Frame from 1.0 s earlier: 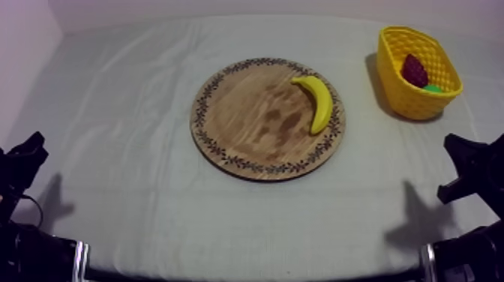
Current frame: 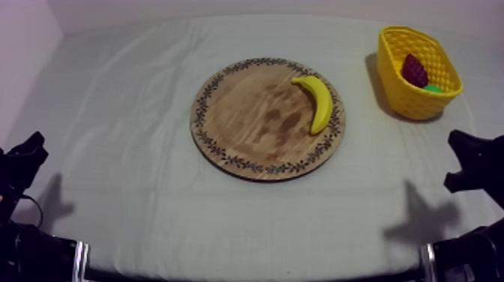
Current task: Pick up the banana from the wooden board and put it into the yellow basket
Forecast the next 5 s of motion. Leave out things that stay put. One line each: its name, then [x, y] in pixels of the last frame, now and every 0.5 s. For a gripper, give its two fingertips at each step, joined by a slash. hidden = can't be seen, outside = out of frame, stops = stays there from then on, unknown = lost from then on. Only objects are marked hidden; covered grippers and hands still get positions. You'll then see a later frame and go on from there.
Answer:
yellow banana: [319, 101] [319, 101] [319, 101] [319, 101] [319, 101] [319, 101] [319, 101] [320, 100] [323, 96] [327, 92] [354, 81]
robot's right gripper: [458, 143]/[458, 143] [483, 73]/[484, 73] outside [385, 55]/[385, 55] [351, 78]/[399, 67] [346, 81]/[395, 68] [329, 95]/[376, 81] [314, 104]/[358, 90] [311, 107]/[345, 94] [321, 105]/[337, 97] [355, 58]/[372, 53]

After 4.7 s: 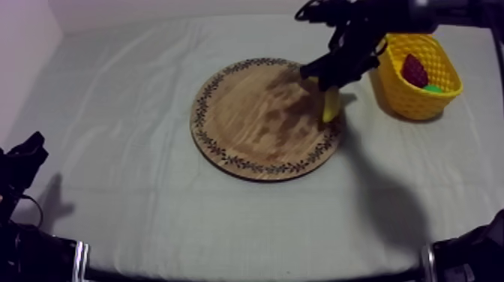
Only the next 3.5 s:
yellow banana: [328, 91] [371, 74] [413, 57] [438, 47] hidden hidden hidden hidden
robot's right gripper: [326, 94]/[343, 87] [387, 39]/[406, 35] [437, 50]/[454, 49] [429, 53]/[445, 52] [419, 56]/[441, 55] [442, 70]/[443, 70] [452, 113]/[453, 113] [457, 160]/[457, 160]

